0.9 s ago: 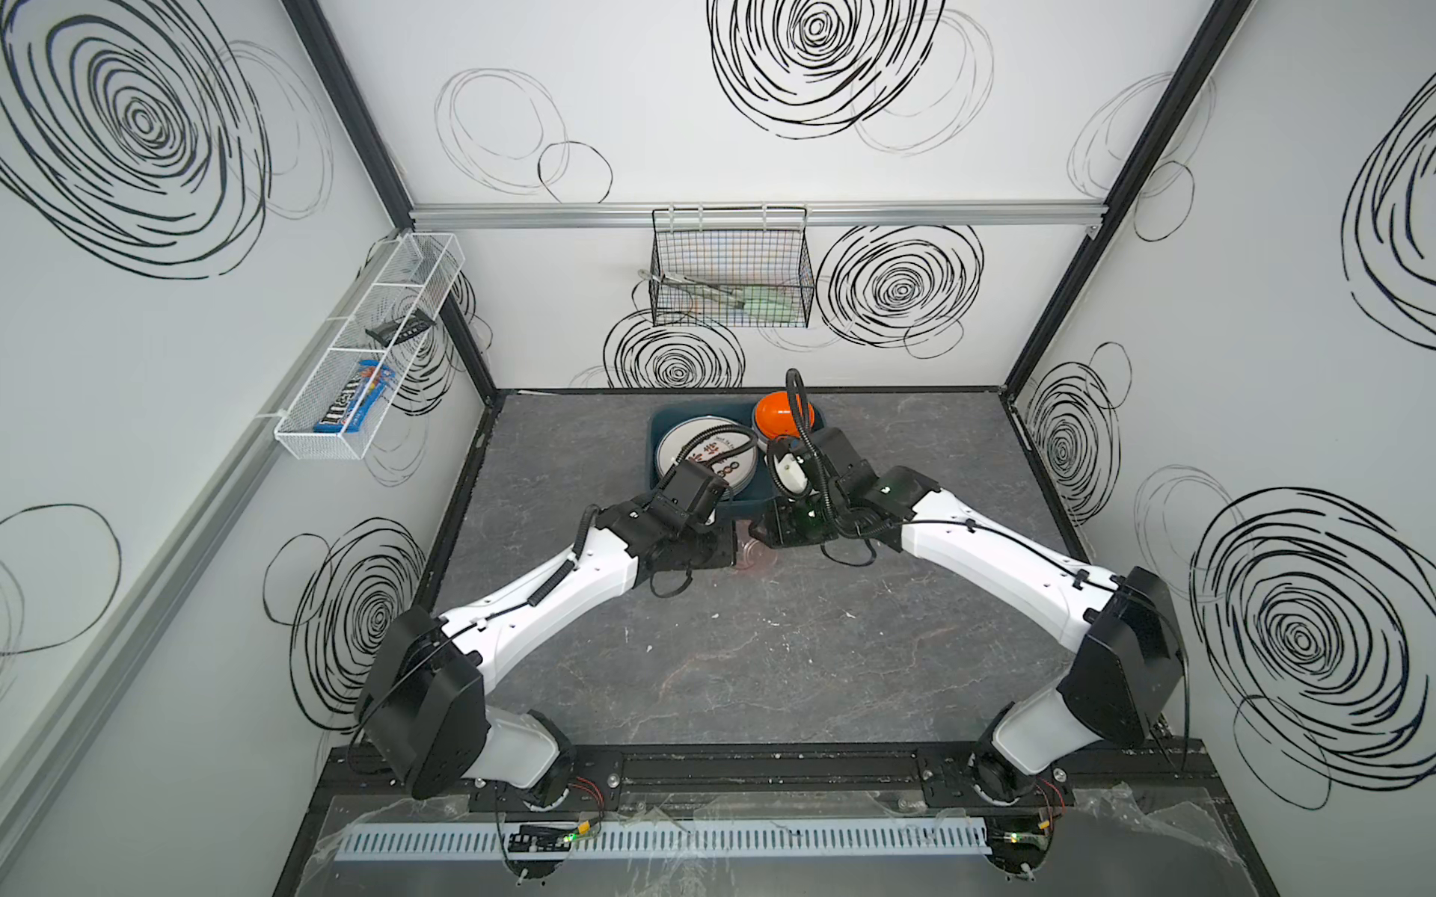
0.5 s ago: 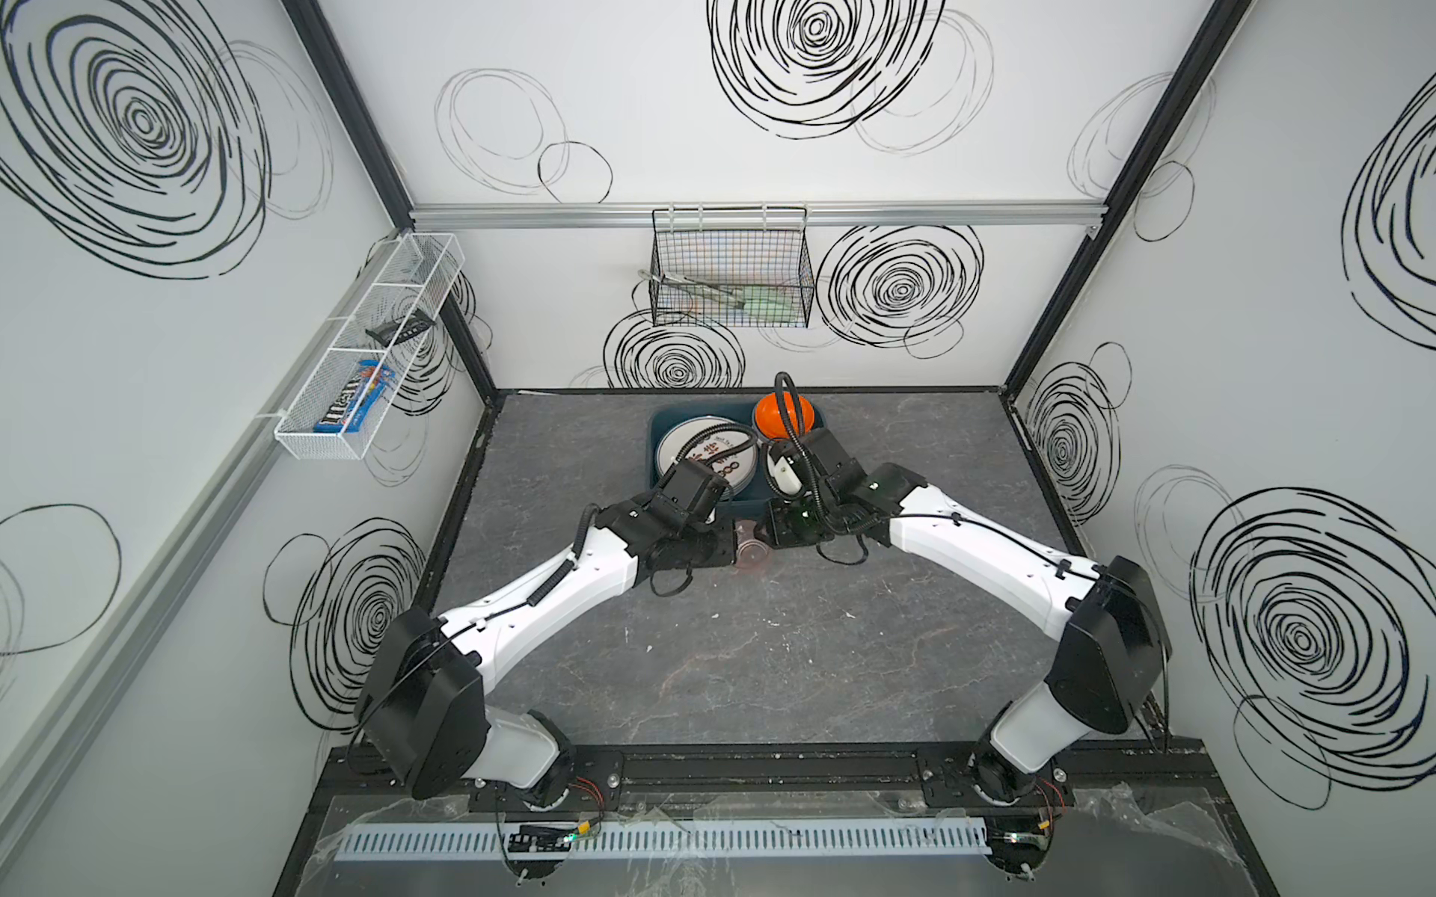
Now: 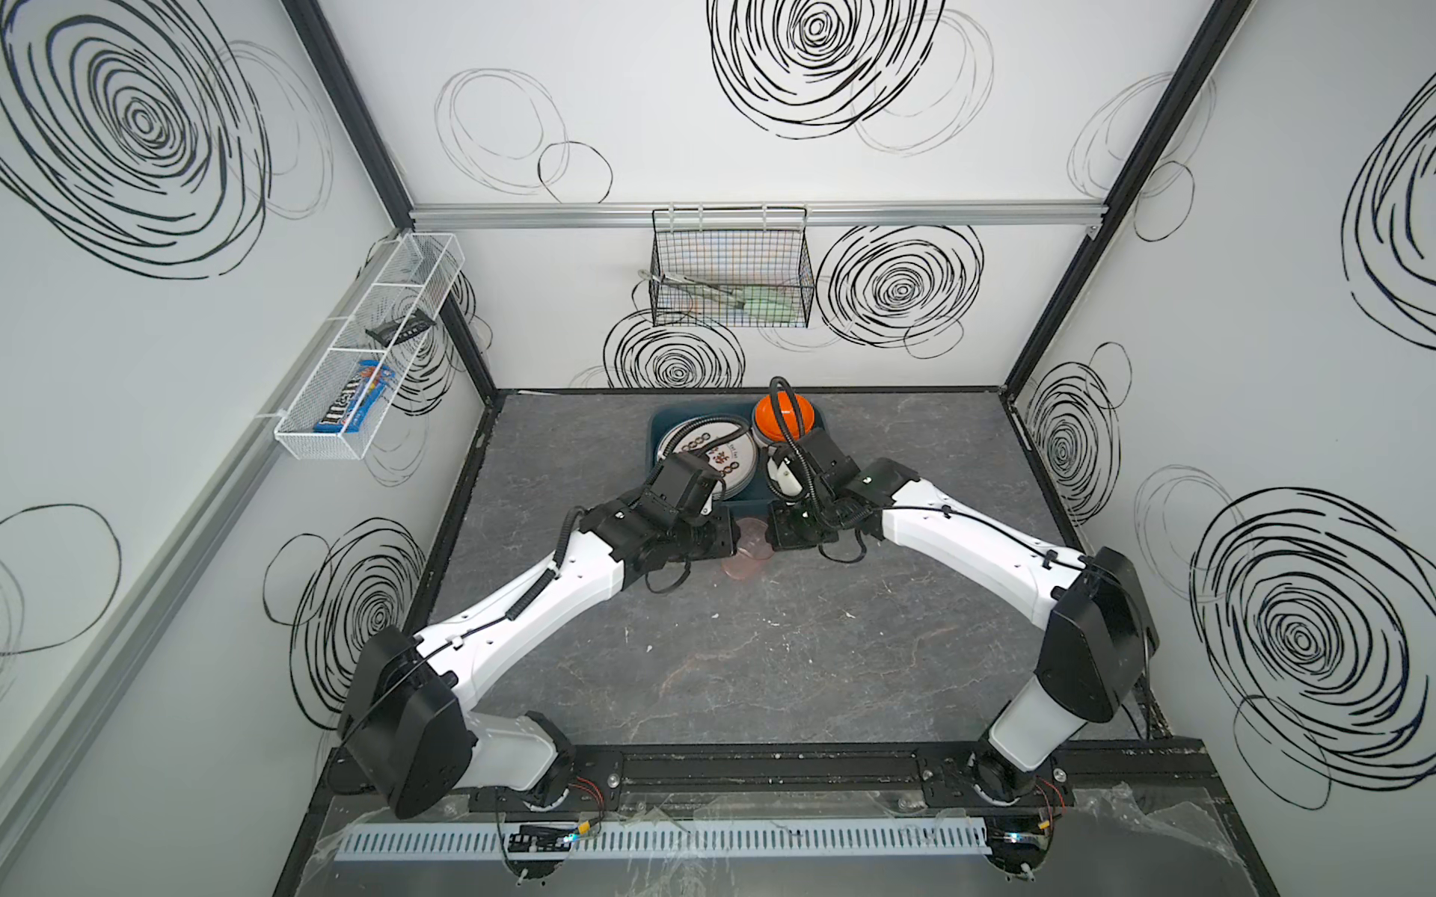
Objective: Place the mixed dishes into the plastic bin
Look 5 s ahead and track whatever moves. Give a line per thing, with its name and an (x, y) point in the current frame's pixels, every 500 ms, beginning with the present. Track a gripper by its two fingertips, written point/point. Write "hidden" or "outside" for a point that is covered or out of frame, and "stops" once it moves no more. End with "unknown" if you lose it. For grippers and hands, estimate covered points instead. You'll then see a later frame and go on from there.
translucent pink cup: (747, 552) (767, 520) (785, 480) (794, 465) stops
robot's left gripper: (733, 533)/(746, 531) (704, 532)/(729, 526) (673, 550)/(703, 539) (669, 563)/(700, 551) (667, 569)/(699, 556) (669, 571)/(700, 558) (666, 576)/(697, 562) (665, 577)/(695, 562) (664, 579)/(694, 564) (664, 578)/(695, 563) (639, 552)/(683, 535)
robot's right gripper: (765, 536)/(766, 535) (788, 511)/(789, 511) (807, 469)/(808, 469) (821, 455)/(821, 455) (828, 441)/(829, 441) (831, 442)/(832, 442) (826, 441)/(827, 441) (823, 446)/(826, 447) (815, 446)/(827, 448) (820, 445)/(837, 447) (842, 472)/(870, 475)

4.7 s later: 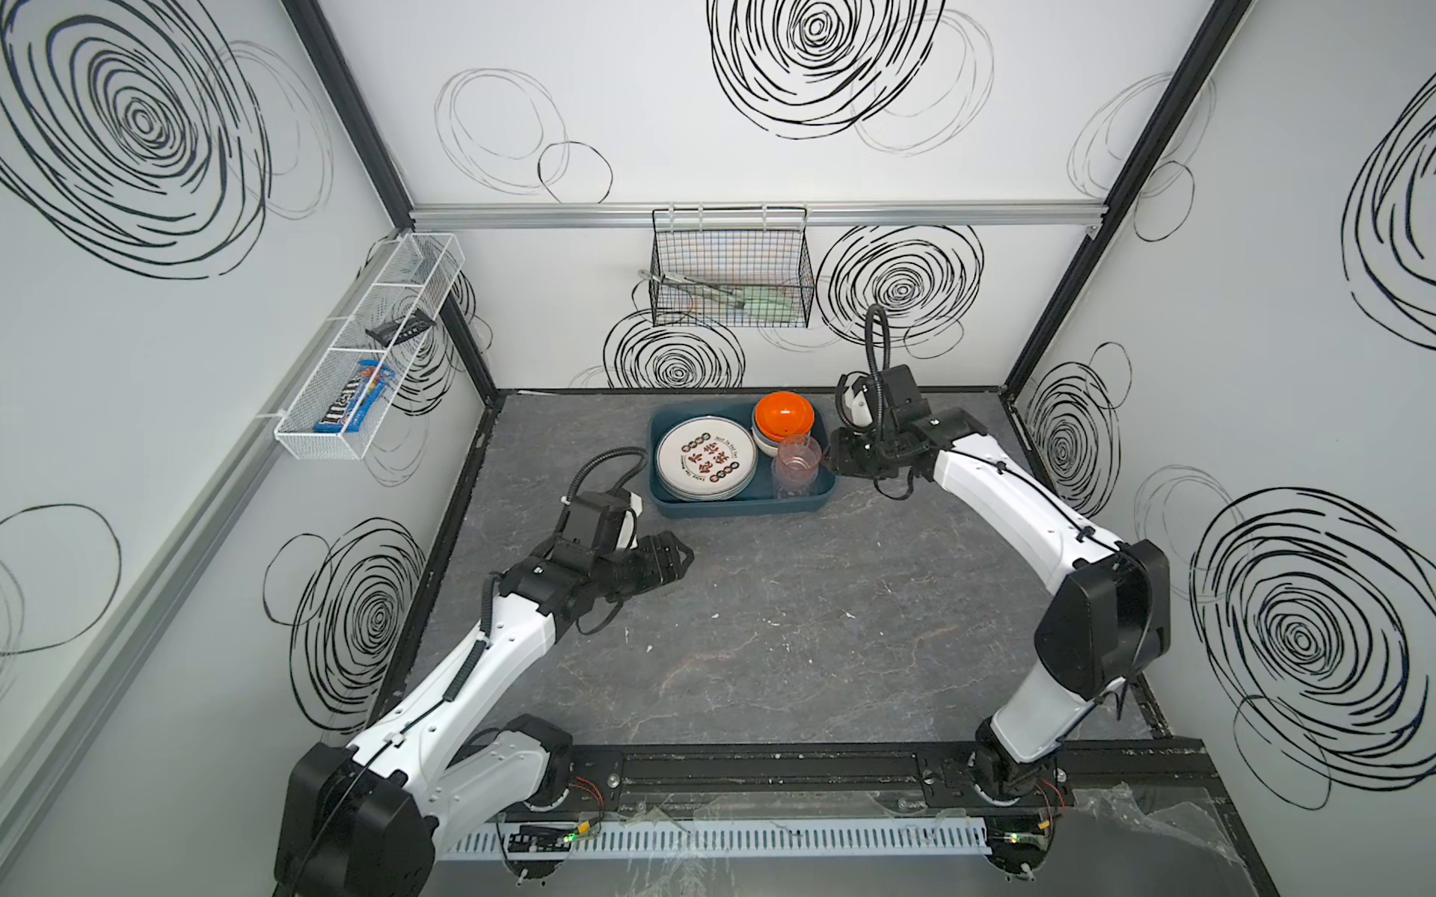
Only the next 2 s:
robot's left gripper: (662, 568)/(696, 553) (614, 544)/(659, 525) (540, 497)/(589, 473) (528, 518)/(581, 500) (545, 520)/(598, 510)
robot's right gripper: (823, 457)/(844, 459) (864, 474)/(900, 479) (923, 447)/(974, 468) (975, 486)/(1028, 514) (946, 516)/(1001, 531)

